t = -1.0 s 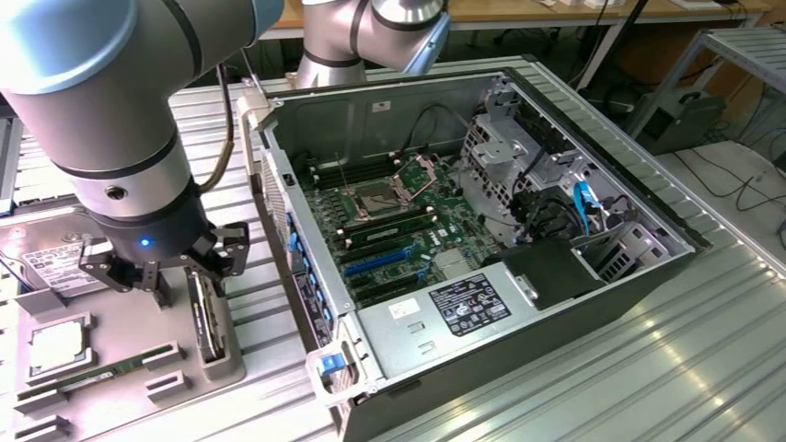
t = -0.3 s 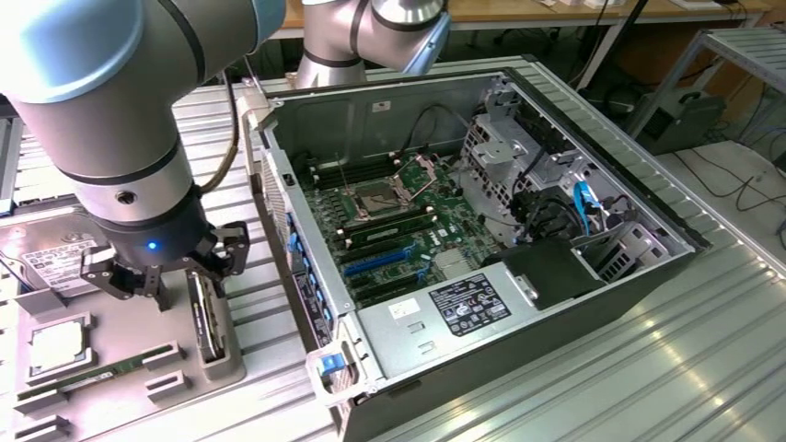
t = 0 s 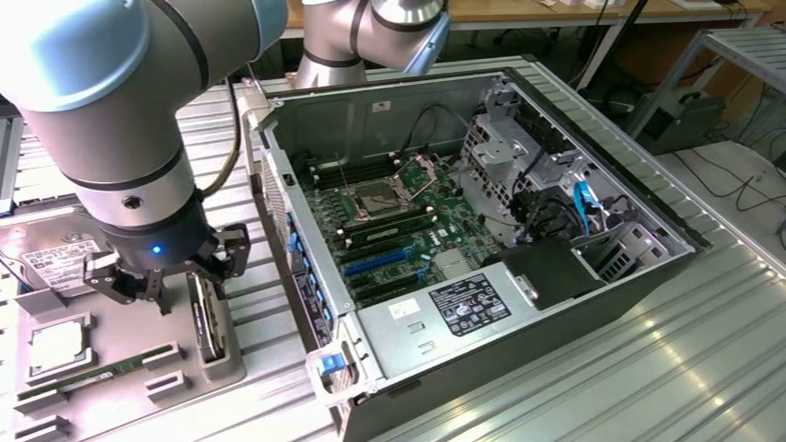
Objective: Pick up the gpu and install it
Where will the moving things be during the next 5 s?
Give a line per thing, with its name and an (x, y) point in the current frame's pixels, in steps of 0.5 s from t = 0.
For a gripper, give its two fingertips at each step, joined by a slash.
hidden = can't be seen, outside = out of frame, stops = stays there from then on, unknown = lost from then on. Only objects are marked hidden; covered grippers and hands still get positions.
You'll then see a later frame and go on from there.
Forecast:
gripper: (219, 294)/(170, 307) (221, 296)/(172, 309) (221, 297)/(173, 310) (223, 298)/(175, 311) (223, 298)/(175, 311) (223, 298)/(175, 311) (214, 301)/(186, 309) (212, 302)/(190, 309) stops

